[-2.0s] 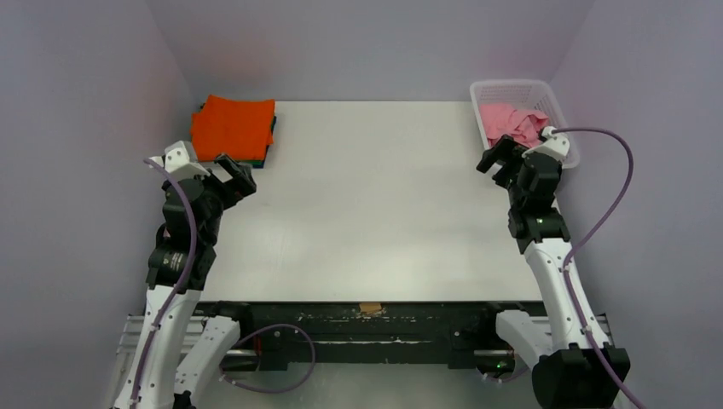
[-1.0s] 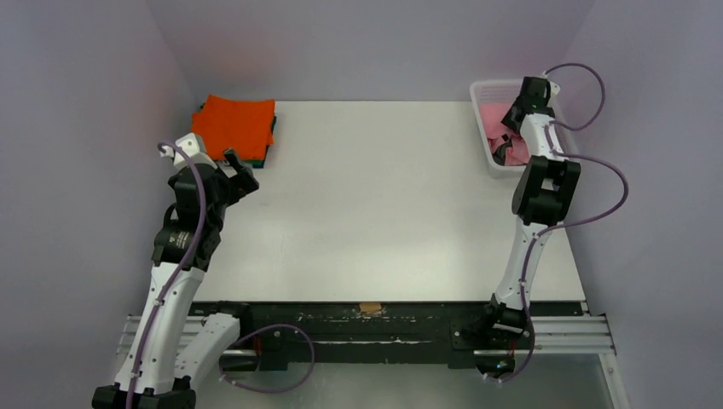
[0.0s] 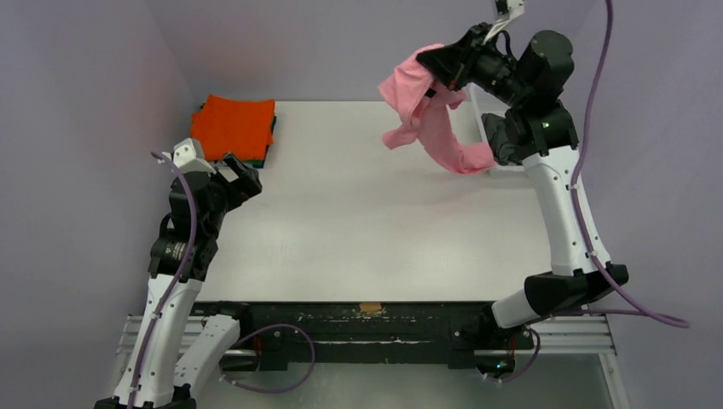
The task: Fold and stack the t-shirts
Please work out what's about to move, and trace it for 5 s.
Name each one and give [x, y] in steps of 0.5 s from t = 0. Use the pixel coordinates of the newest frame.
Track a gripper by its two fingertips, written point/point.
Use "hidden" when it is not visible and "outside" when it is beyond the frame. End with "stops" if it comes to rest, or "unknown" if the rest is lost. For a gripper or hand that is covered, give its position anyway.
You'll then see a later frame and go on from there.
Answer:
pink t-shirt: [432, 110] [324, 140] [341, 165] [359, 190] [368, 202] [373, 198] [386, 187] [376, 225] [382, 201] [385, 186] [386, 173]
robot's left gripper: [222, 188]/[253, 171] [226, 198]/[255, 180] [245, 234]/[272, 215] [265, 241]/[285, 225] [282, 223]/[282, 223] [271, 193]/[271, 193] [205, 176]/[205, 176] [192, 151]/[192, 151] [254, 162]/[280, 150] [248, 204]/[277, 187] [279, 232]/[292, 221]
robot's right gripper: [424, 57]/[424, 57] [364, 72]/[364, 72] [437, 172]/[463, 179] [427, 201]/[452, 204] [425, 220]/[447, 224] [441, 203]/[441, 203] [522, 145]/[522, 145] [523, 128]/[523, 128] [444, 151]/[467, 155] [453, 158]/[482, 169] [449, 196]/[476, 208]

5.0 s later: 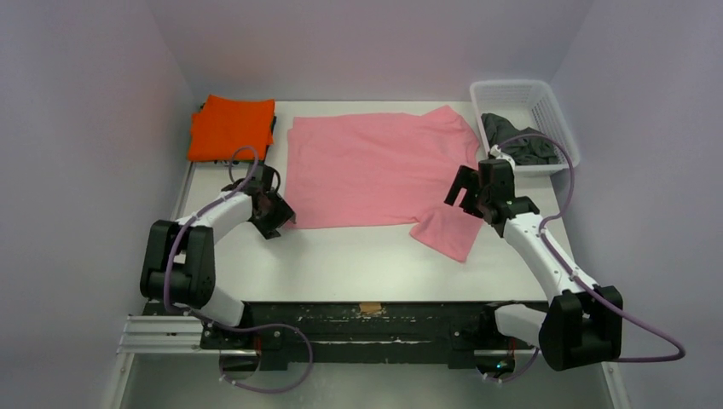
robot's left gripper: [281, 233]/[293, 222] [290, 224]/[293, 221] [288, 217]/[292, 214] [296, 224]/[299, 221] [282, 256]/[290, 249] [287, 249]/[292, 244] [293, 243]/[293, 243] [287, 237]/[287, 237] [283, 236]/[283, 236] [242, 162]/[242, 162] [156, 144]/[156, 144]
robot's right gripper: [449, 196]/[477, 208] [453, 199]/[481, 211] [458, 202]/[488, 213] [462, 202]/[492, 214] [459, 211]/[488, 222] [454, 212]/[483, 222] [455, 221]/[483, 231] [454, 258]/[470, 265] [458, 246]/[458, 246] [516, 142]/[516, 142] [638, 87]/[638, 87]

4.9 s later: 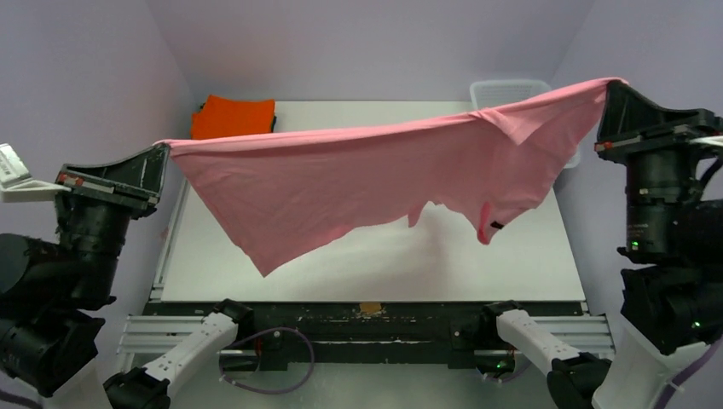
pink t-shirt: [384, 172] [396, 231] [369, 242] [364, 235] [365, 248] [366, 255] [366, 255] [368, 249] [378, 222] [382, 213] [382, 210]
robot's left gripper: [164, 143]/[164, 143] [193, 136]/[193, 136] [269, 155]/[269, 155] [275, 139]/[275, 139] [263, 177]/[263, 177] [251, 191]/[252, 190] [254, 193]/[279, 179] [286, 206]/[308, 192] [301, 190]/[321, 174] [299, 175]/[318, 159] [261, 250]/[280, 233]
robot's right gripper: [621, 87]/[621, 87] [597, 96]/[597, 96] [463, 142]/[463, 142] [444, 141]/[444, 141] [448, 202]/[448, 202] [442, 255]/[444, 257] [423, 228]/[449, 237] [417, 198]/[441, 209] [422, 163]/[443, 175] [430, 152]/[452, 163] [447, 200]/[471, 212]

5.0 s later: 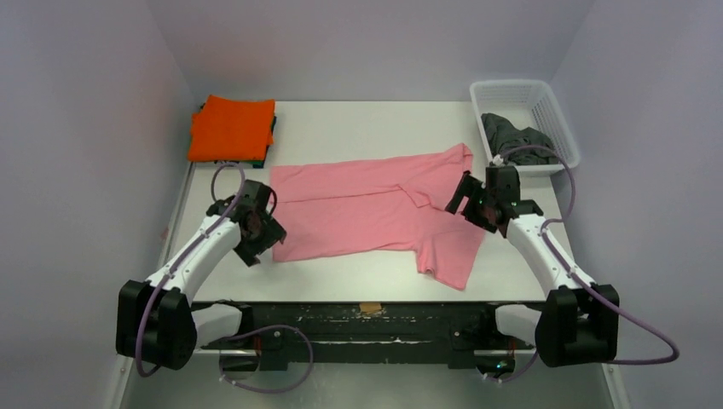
pink t-shirt: [382, 210] [382, 210] [382, 210] [382, 209] [381, 206] [380, 201] [378, 195] [375, 190] stops
robot's left gripper: [260, 260]/[279, 244] [273, 261]/[277, 255] [278, 258]/[278, 258] [276, 255]/[276, 255] [276, 248]/[276, 248] [272, 231]/[272, 231] [268, 205]/[268, 205] [255, 207]/[277, 185] [258, 217]/[282, 196] [257, 216]/[281, 195] [290, 178]/[313, 159]
robot's right gripper: [447, 207]/[472, 219] [450, 230]/[474, 242] [446, 253]/[469, 264] [442, 276]/[459, 282] [455, 273]/[455, 273] [447, 215]/[447, 215] [444, 160]/[444, 160] [430, 156]/[454, 166] [399, 184]/[422, 190] [385, 150]/[406, 157] [392, 149]/[417, 157]

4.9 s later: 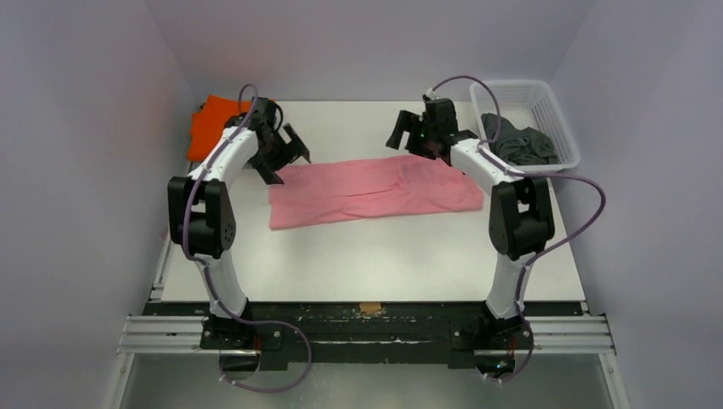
pink t-shirt: [375, 190] [371, 189] [368, 188] [365, 188] [365, 188] [365, 188] [370, 194] [372, 190] [373, 173] [372, 167] [372, 167]
robot's left gripper: [284, 182]/[308, 163] [306, 195]/[330, 178] [355, 247]/[379, 228] [341, 233]/[369, 217] [303, 258]/[321, 248] [317, 258]/[317, 258] [324, 279]/[324, 279] [338, 253]/[338, 253] [342, 190]/[342, 190] [346, 163]/[346, 163] [329, 175]/[355, 166]
robot's right gripper: [388, 143]/[412, 150] [407, 170]/[430, 180] [371, 122]/[392, 127] [371, 111]/[395, 113] [378, 235]/[399, 230] [375, 272]/[388, 265] [394, 278]/[394, 278] [395, 264]/[395, 264] [400, 203]/[400, 203] [399, 173]/[402, 174] [395, 171]/[418, 175]

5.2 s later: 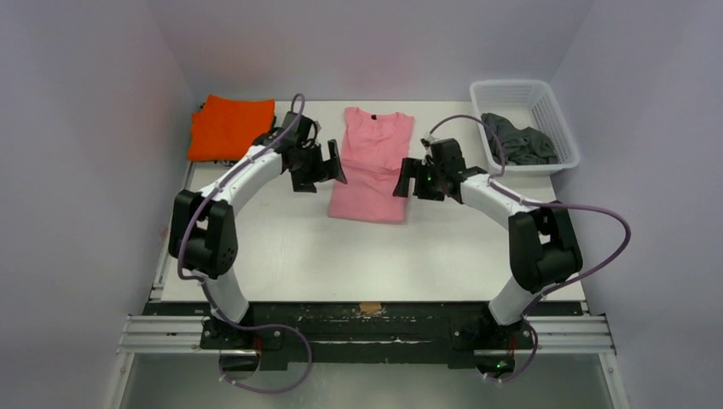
pink t-shirt: [372, 167] [372, 167] [373, 173] [373, 187] [370, 200] [369, 192] [370, 187] [371, 185] [373, 185] [351, 182] [305, 160]
robot's left gripper: [318, 190]/[345, 181] [323, 220]/[336, 215] [341, 215]/[341, 215] [328, 243]/[328, 243] [326, 200]/[326, 200] [333, 162]/[333, 162] [331, 157]/[353, 147] [326, 177]/[351, 166] [353, 187]/[356, 187] [325, 172]/[325, 172] [280, 135]/[280, 135]
robot's right gripper: [394, 193]/[416, 195] [390, 220]/[404, 221] [394, 220]/[394, 220] [400, 250]/[400, 250] [411, 210]/[411, 210] [407, 176]/[407, 176] [404, 154]/[411, 159] [410, 158]/[430, 166] [420, 167]/[441, 174] [425, 169]/[448, 174] [426, 169]/[449, 174]

